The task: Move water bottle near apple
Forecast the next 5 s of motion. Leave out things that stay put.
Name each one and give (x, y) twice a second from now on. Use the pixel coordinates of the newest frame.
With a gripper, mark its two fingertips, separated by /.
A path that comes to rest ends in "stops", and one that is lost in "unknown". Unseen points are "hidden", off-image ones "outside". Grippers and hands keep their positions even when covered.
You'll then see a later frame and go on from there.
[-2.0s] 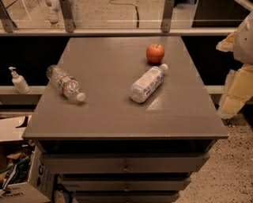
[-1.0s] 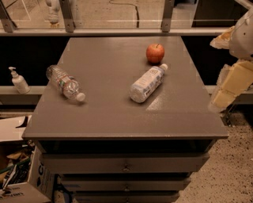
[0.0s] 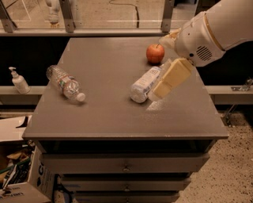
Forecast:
robot gripper: (151, 97)/(160, 41) (143, 102)/(156, 49) (136, 108)/(152, 57) (124, 111)/(144, 64) (102, 110)/(127, 66) (80, 109)/(111, 69) (72, 109)/(105, 70) (69, 118)/(99, 70) (62, 123)/(91, 73) (57, 121)/(85, 77) (55, 110)/(79, 78)

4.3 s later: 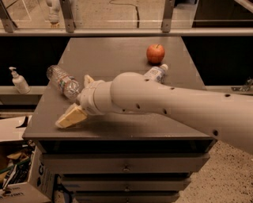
clear water bottle with red label: (65, 82) (63, 83) (60, 83) (58, 82) (60, 75) (69, 67) (89, 61) (108, 55) (114, 53) (119, 61) (131, 59)
robot gripper: (57, 125)/(87, 76) (55, 114)/(81, 78) (53, 103)/(75, 79) (54, 94)/(72, 80) (59, 86)/(75, 72) (69, 78)/(85, 64) (89, 72)/(105, 57) (109, 65)/(125, 50) (115, 63)/(131, 48) (120, 71)/(134, 54) (132, 69)/(144, 52)

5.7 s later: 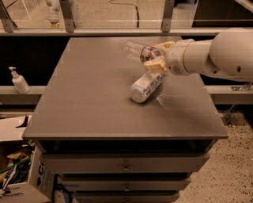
clear water bottle with red label: (144, 53) (155, 53) (166, 54) (175, 55) (179, 59) (180, 63) (179, 67) (174, 69) (171, 71) (168, 72) (170, 71)
bottle with white and blue label: (148, 84) (148, 84) (148, 84) (148, 84) (147, 84) (146, 84) (144, 85) (140, 87) (138, 88) (136, 90) (136, 90)
robot gripper: (145, 64)/(156, 46) (155, 63)/(166, 45) (166, 63)/(176, 44) (176, 65)/(185, 46) (180, 68)/(189, 50) (181, 72)/(191, 55) (179, 77)/(190, 60) (175, 80)/(186, 64) (172, 82)/(184, 67) (170, 84)/(182, 68) (168, 91)/(189, 62)

